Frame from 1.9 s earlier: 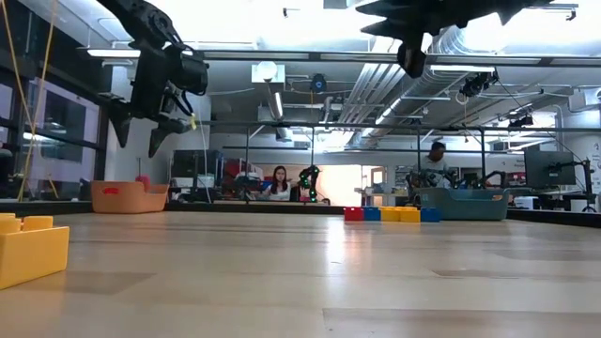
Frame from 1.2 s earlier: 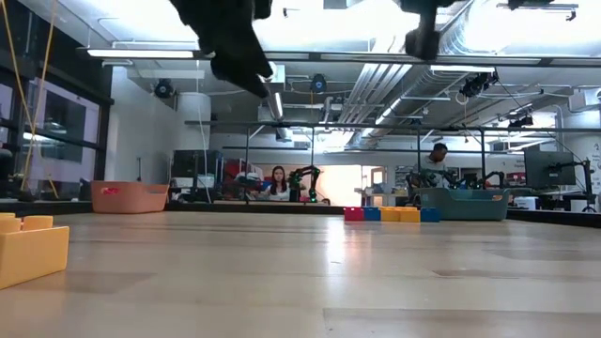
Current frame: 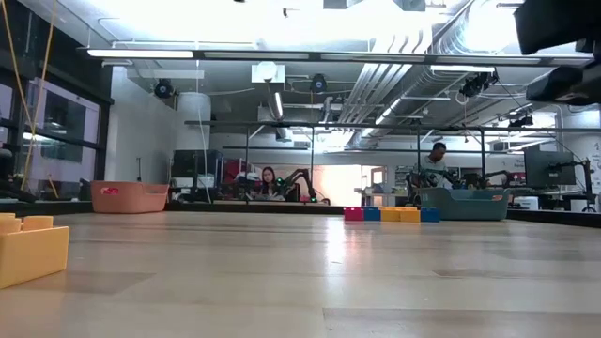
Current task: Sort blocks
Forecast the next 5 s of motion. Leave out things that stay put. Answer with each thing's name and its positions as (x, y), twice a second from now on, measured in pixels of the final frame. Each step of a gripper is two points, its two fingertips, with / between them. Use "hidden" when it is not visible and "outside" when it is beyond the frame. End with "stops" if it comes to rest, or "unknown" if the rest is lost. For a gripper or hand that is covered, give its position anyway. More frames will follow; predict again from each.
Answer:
red block: hidden hidden (493, 236) (493, 236) (493, 236) (490, 235) (388, 170) (302, 86) (286, 44) (294, 39) (298, 37)
orange plastic basket: (130, 197) (130, 197) (130, 197) (130, 197) (130, 197) (130, 197) (130, 197) (130, 197) (132, 197) (137, 196) (161, 197)
robot's left gripper: outside outside outside outside outside outside (185, 15)/outside (165, 123)/(165, 123) (149, 178)/(149, 178) (149, 196)/(149, 196) (169, 203)/(169, 203)
robot's right gripper: outside (541, 213)/(541, 213) (367, 130)/(367, 130) (486, 166)/(484, 174) (486, 204)/(479, 215) (485, 254)/(478, 252) (369, 177)/(370, 177) (289, 91)/(289, 91) (292, 53)/(292, 53) (299, 50)/(299, 50) (299, 50)/(299, 50)

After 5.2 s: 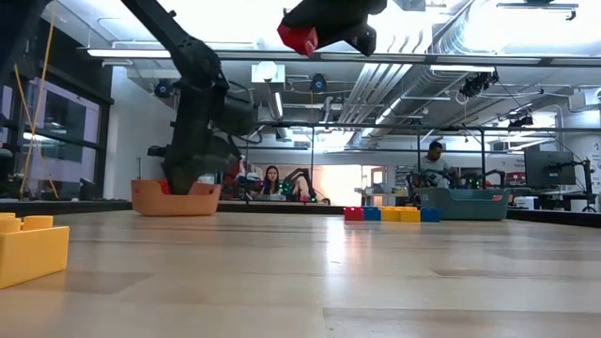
red block: (299, 38) hidden hidden (307, 35) (284, 95) (260, 155) hidden hidden hidden hidden hidden
orange plastic basket: (176, 198) (205, 200) (254, 201) stops
robot's left gripper: (179, 205)/(179, 205) (225, 210)/(225, 210) (286, 117)/(286, 117) (216, 64)/(216, 64) (213, 62)/(213, 62) (226, 62)/(226, 62) (268, 83)/(268, 83) (287, 136)/(286, 132) (277, 183)/(265, 178) (284, 200)/(277, 200) (272, 226)/(269, 229)
robot's right gripper: (300, 50)/(300, 50) outside outside (302, 54)/(302, 54) (276, 95)/(276, 95) (262, 121)/(270, 131) (311, 57)/(315, 71) (391, 10)/(394, 24) (410, 46)/(412, 55) (406, 47)/(407, 58) (396, 39)/(398, 51)

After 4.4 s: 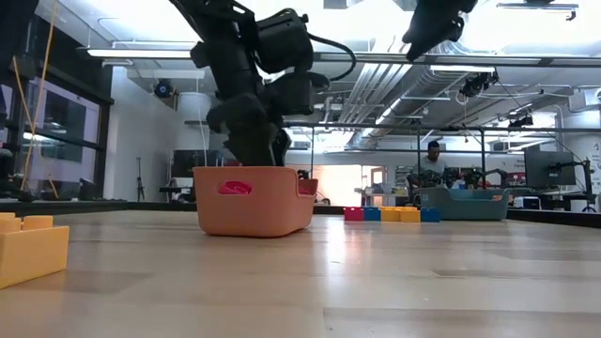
orange plastic basket: (254, 201) (256, 201) (258, 201) (259, 201) (261, 201) (261, 201) (261, 201) (261, 201) (261, 201) (249, 200) (207, 199)
robot's left gripper: (285, 197)/(277, 196) (274, 225)/(270, 227) (274, 223)/(273, 224) (283, 149)/(281, 147) (93, 63)/(79, 46) outside outside (246, 71)/(248, 54) (313, 169)/(313, 169) (239, 211)/(239, 211) (191, 213)/(191, 213)
robot's right gripper: (407, 50)/(409, 60) (396, 38)/(398, 51) (393, 36)/(396, 49) (390, 33)/(393, 46) (371, 22)/(373, 34) (363, 24)/(366, 35) (363, 23)/(366, 35) (368, 15)/(368, 30) (371, 23)/(372, 32) (372, 27)/(372, 28) (372, 26)/(372, 26)

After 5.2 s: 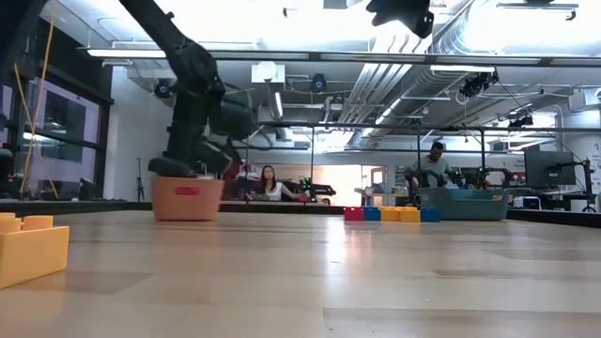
orange plastic basket: (187, 199) (165, 198) (149, 198) (145, 198) (141, 198) (140, 198) (139, 198) (135, 198) (131, 198) (126, 197) (125, 197)
robot's left gripper: (173, 210)/(173, 210) (141, 191)/(141, 191) (210, 166)/(210, 166) (190, 193)/(190, 193) (153, 209)/(153, 209) (182, 161)/(182, 161) (187, 186)/(187, 186) (151, 197)/(151, 197) (175, 147)/(175, 147) (190, 76)/(190, 75) (99, 20)/outside
robot's right gripper: (373, 24)/(373, 24) (374, 21)/(374, 21) (373, 21)/(373, 21) (374, 18)/(374, 18) (374, 18)/(374, 18) (371, 16)/(371, 16) (369, 14)/(369, 14) (369, 14)/(369, 14) (369, 14)/(369, 14) outside outside

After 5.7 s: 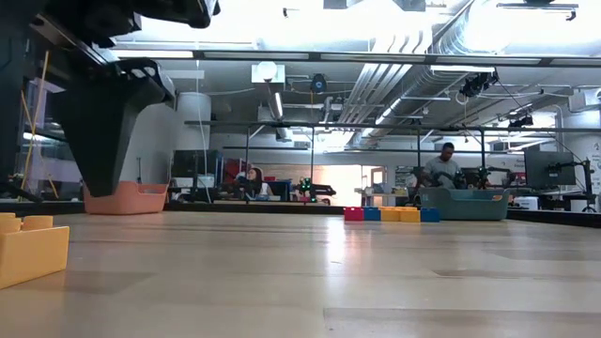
yellow block: (26, 251) (30, 250) (34, 249) (39, 248) (102, 145) hidden hidden hidden hidden hidden hidden
robot's left gripper: (100, 198)/outside (121, 187)/(18, 176) (89, 231)/outside (94, 258)/outside (102, 229)/(81, 230) outside outside outside (167, 60)/(170, 29) (225, 64)/(232, 39) (249, 60)/(256, 41)
robot's right gripper: outside outside outside outside outside outside outside outside (366, 76)/(368, 78) (379, 176)/(397, 180) (392, 184)/(396, 185)

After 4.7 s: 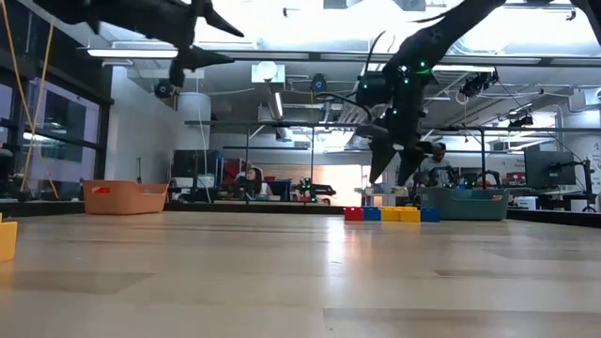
long yellow block: (408, 215) (408, 215) (408, 215) (408, 216) (419, 219) (426, 220) stops
yellow block: (390, 214) (389, 214) (389, 214) (392, 215) (402, 216) (408, 216) stops
robot's left gripper: (236, 58)/(244, 37) (245, 56)/(251, 38) (242, 66)/(248, 48) (240, 73)/(247, 56) (241, 73)/(248, 55) (241, 72)/(248, 55) (241, 72)/(248, 55) (243, 70)/(249, 52) (243, 70)/(249, 52) (243, 71)/(249, 53) (253, 56)/(255, 32)
robot's right gripper: (381, 182)/(399, 186) (397, 189)/(397, 189) (396, 205)/(397, 205) (398, 206)/(398, 206) (405, 206)/(405, 206) (382, 184)/(382, 184) (437, 173)/(437, 173) (423, 174)/(433, 178) (422, 199)/(442, 203) (428, 224)/(449, 226) (439, 225)/(440, 225)

